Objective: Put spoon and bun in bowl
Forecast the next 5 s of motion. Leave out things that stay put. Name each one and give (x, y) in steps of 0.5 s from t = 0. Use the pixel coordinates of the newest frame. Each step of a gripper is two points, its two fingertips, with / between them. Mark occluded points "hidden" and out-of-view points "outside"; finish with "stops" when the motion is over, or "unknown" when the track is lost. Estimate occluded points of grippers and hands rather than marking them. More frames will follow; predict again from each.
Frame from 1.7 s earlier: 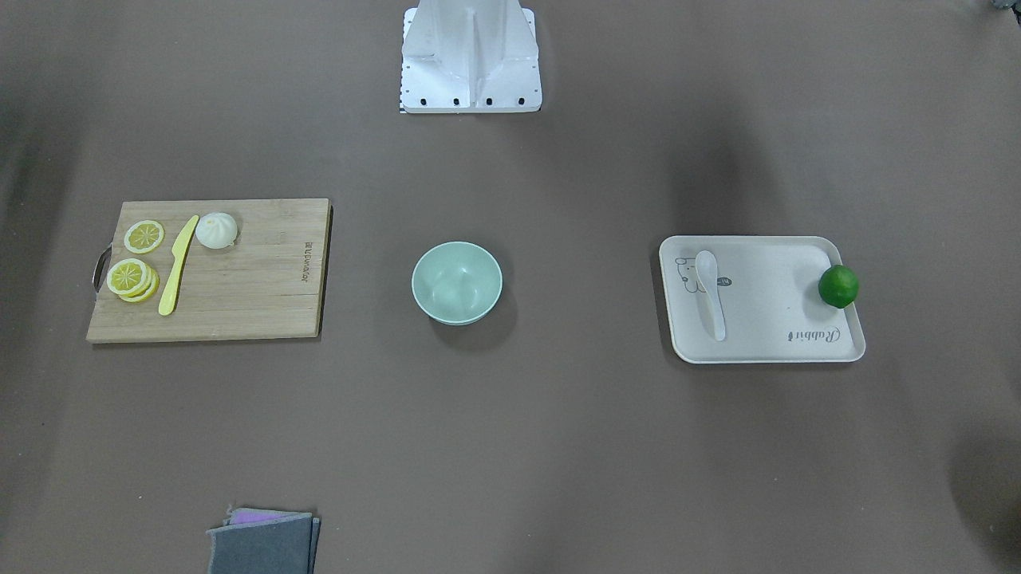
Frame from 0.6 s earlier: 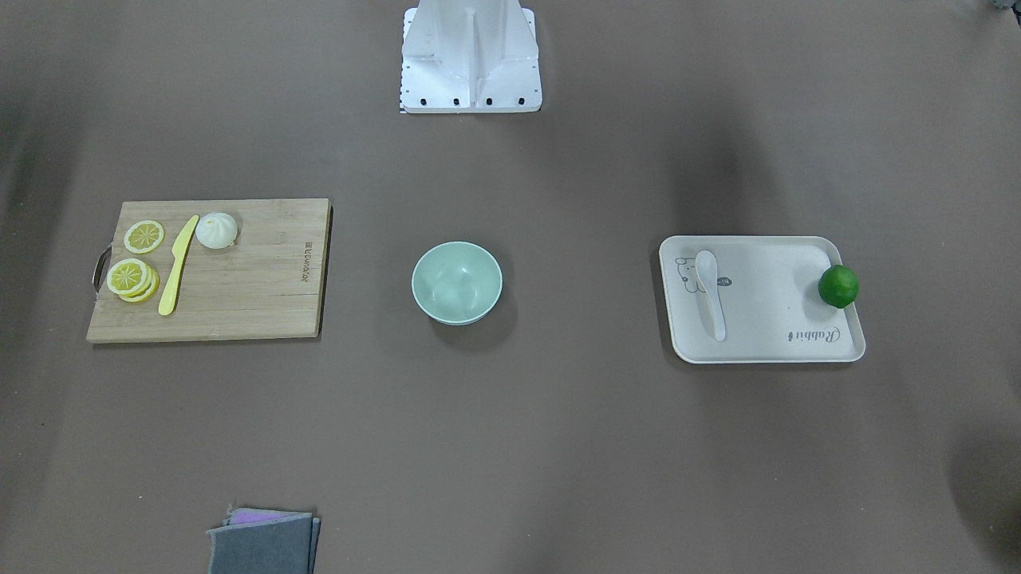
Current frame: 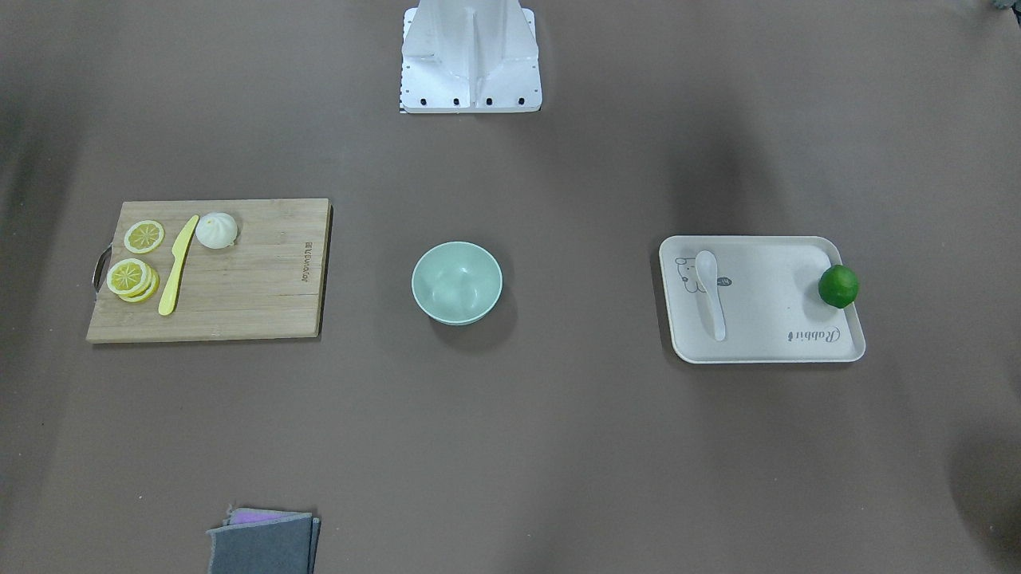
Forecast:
robot's left gripper: outside outside outside (1007, 260)/(945, 242) (930, 287)/(872, 276) (881, 303)/(820, 297) (813, 300)/(755, 295) (749, 299)/(695, 295) (737, 306)/(694, 305) (729, 310)/(704, 309) (721, 309)/(707, 309)

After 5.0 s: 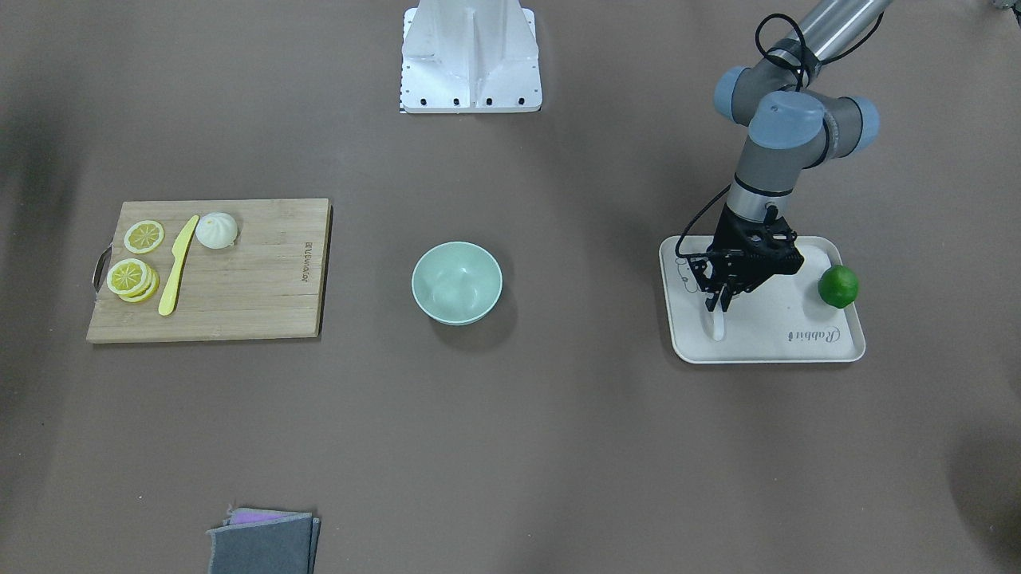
white spoon: (710, 292) (681, 293) (653, 294) (625, 295) (604, 299) (582, 303) (556, 306) (485, 300) (468, 304) (450, 308) (450, 306)
white bun: (217, 230) (217, 230) (217, 230) (217, 230) (218, 230) (219, 231) (222, 231) (231, 233) (238, 232) stops
robot's left gripper: (723, 310)/(706, 309) (719, 300)/(709, 299) (685, 296)/(674, 295) (630, 306)/(619, 305) (603, 318)/(592, 318) (590, 318)/(579, 317) (563, 317)/(552, 316) (490, 309)/(479, 309) (450, 308)/(440, 308) (454, 319)/(443, 319) (468, 314)/(444, 312)
robot's right gripper: outside outside (38, 229)/outside (174, 238)/(114, 249) (245, 233)/(188, 241) (242, 233)/(194, 239) (235, 238)/(219, 239) (239, 240)/(228, 241) (247, 243)/(241, 244) stops

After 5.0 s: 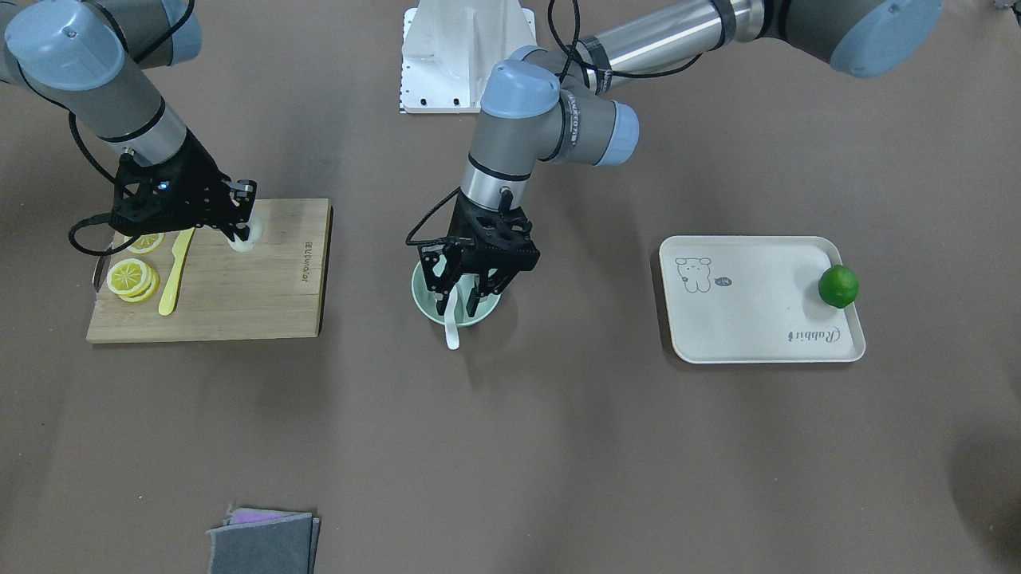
white bun: (241, 233) (282, 235) (360, 246) (425, 259) (445, 272) (459, 284) (472, 297) stops
robot's left gripper: (464, 315)/(442, 314) (525, 293)/(465, 284) (712, 317)/(645, 308) (939, 320)/(856, 310) (975, 313)/(891, 301) (1010, 317)/(925, 307) outside outside outside outside outside
robot's right gripper: (248, 239)/(241, 240) (274, 241)/(267, 242) (360, 249)/(353, 249) (449, 273)/(442, 274) (474, 269)/(446, 273) (398, 255)/(333, 263) (165, 256)/(86, 258) outside outside outside outside

